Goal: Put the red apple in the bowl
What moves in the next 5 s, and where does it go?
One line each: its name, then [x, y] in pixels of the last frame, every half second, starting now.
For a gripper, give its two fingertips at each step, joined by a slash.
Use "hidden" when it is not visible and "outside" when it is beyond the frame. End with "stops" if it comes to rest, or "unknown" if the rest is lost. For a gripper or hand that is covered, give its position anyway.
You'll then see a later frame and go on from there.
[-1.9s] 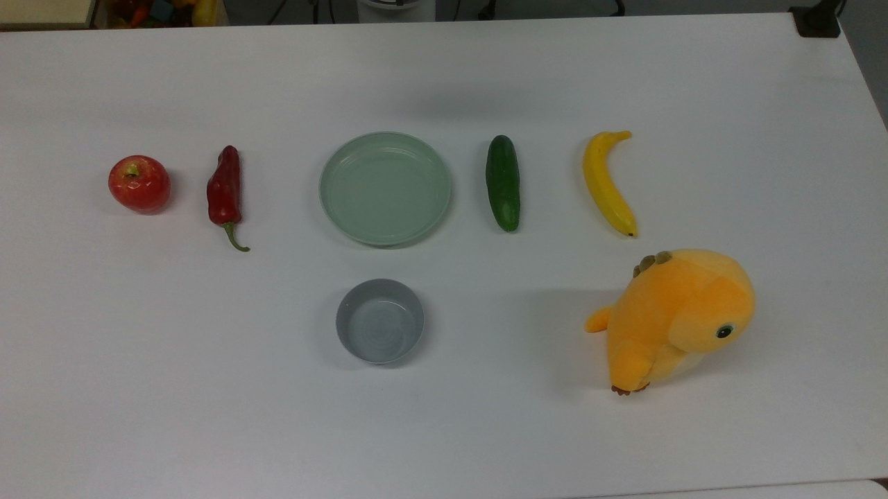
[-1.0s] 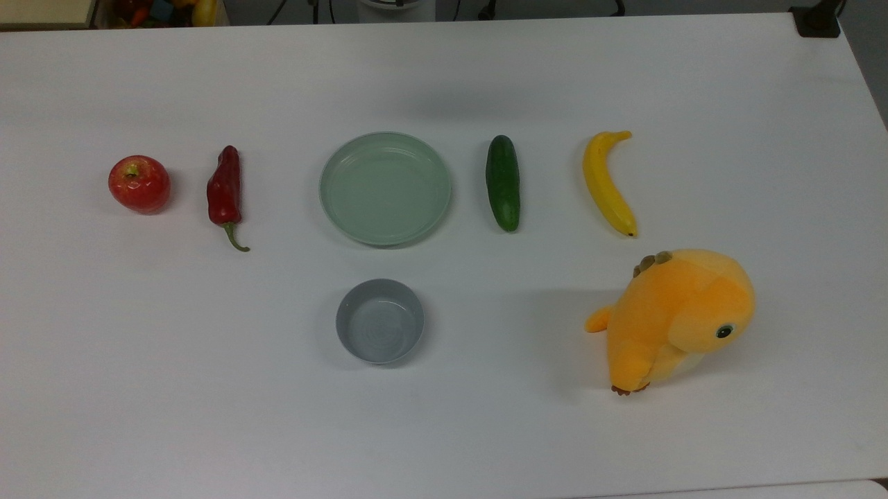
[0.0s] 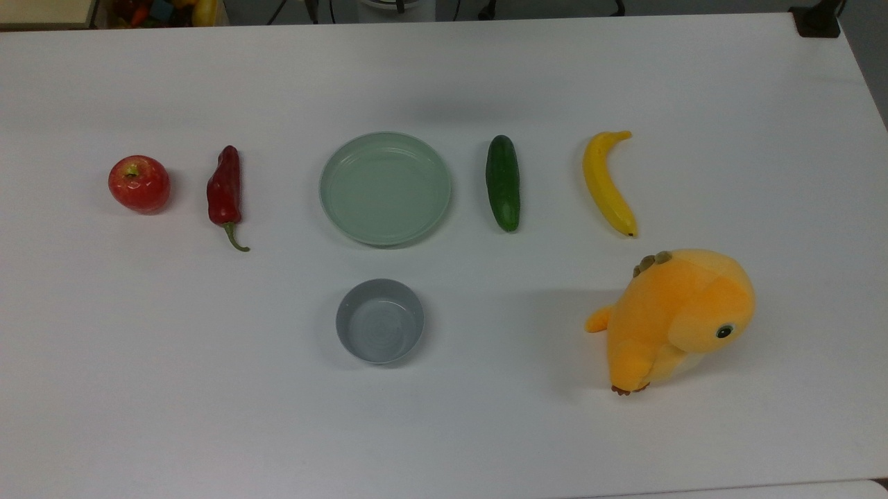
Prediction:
red apple: [140, 184] [140, 184] [140, 184] [140, 184] [140, 184] [140, 184] [140, 184] [140, 184] [137, 184] [133, 181] [128, 152]
robot gripper: [314, 21]/[401, 11] [309, 29]/[396, 19] [231, 27]/[318, 23] [115, 70]/[200, 73] [74, 120]/[152, 123] [81, 153]/[154, 155] [93, 169]/[163, 170] [99, 180]/[167, 182] [105, 183]/[166, 185] [103, 180]/[163, 182] [96, 150]/[162, 153]

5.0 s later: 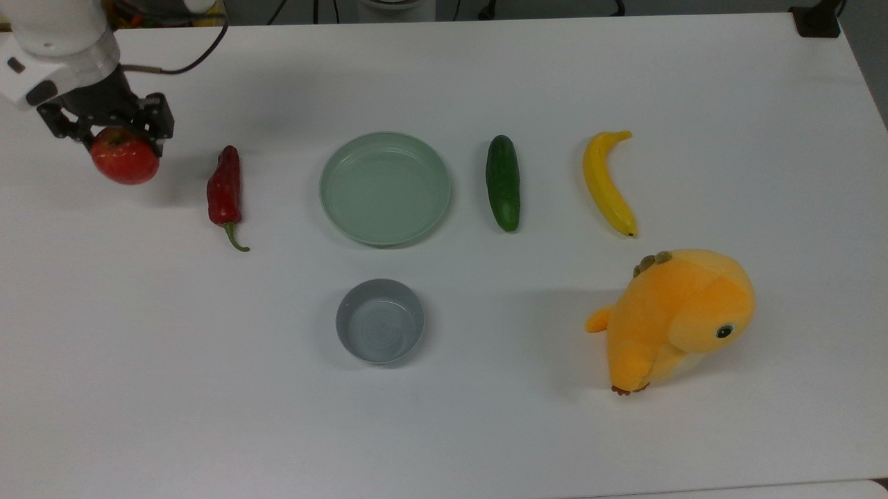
red apple: [125, 154] [202, 116] [292, 113] [350, 223] [364, 279] [366, 304] [374, 308] [376, 310] stops
robot gripper: [93, 151]/[158, 155] [168, 119]/[238, 114] [256, 120]/[329, 109] [317, 227]/[387, 221] [331, 282]/[398, 278] [333, 307]/[398, 303] [341, 310]/[405, 307] [340, 312]/[411, 308] [337, 311]/[411, 307] [321, 294]/[400, 289] [301, 195]/[384, 195]

